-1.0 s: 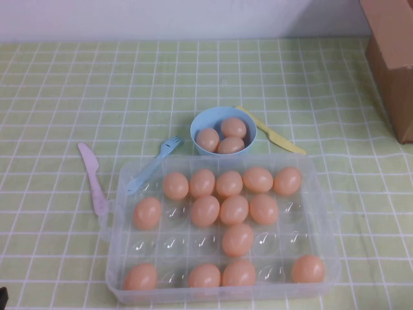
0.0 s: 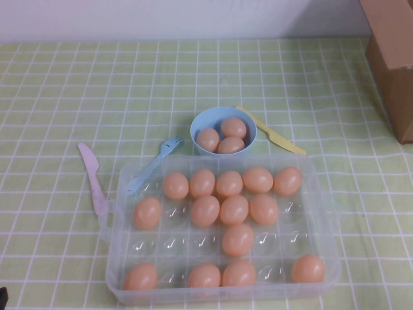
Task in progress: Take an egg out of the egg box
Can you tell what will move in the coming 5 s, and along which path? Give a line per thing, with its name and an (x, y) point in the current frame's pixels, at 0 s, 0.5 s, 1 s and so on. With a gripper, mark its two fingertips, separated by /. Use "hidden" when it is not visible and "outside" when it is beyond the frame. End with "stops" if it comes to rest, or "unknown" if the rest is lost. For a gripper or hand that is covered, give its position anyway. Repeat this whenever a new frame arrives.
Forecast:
brown egg: (263, 209) (263, 209) (263, 209) (263, 209) (264, 210) (264, 210) (267, 209) (259, 164) (238, 131) (224, 122) (222, 124)
robot's right gripper: outside outside outside outside (322, 210)/(322, 209) (256, 205)/(278, 189) (253, 208)/(276, 194) (254, 202)/(272, 192) (230, 127)/(248, 116) (209, 123)/(225, 112) (207, 105)/(225, 94)

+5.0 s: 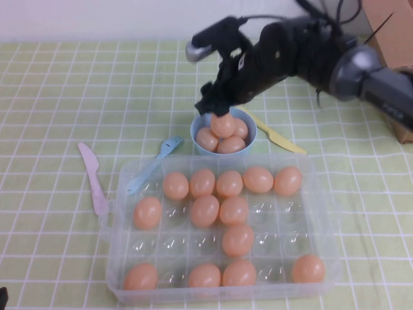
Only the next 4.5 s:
robot's right gripper: (207, 105)/(225, 94) (233, 81)/(233, 81) (288, 80)/(288, 80) (306, 114)/(306, 114) (391, 169)/(391, 169) outside outside outside outside outside

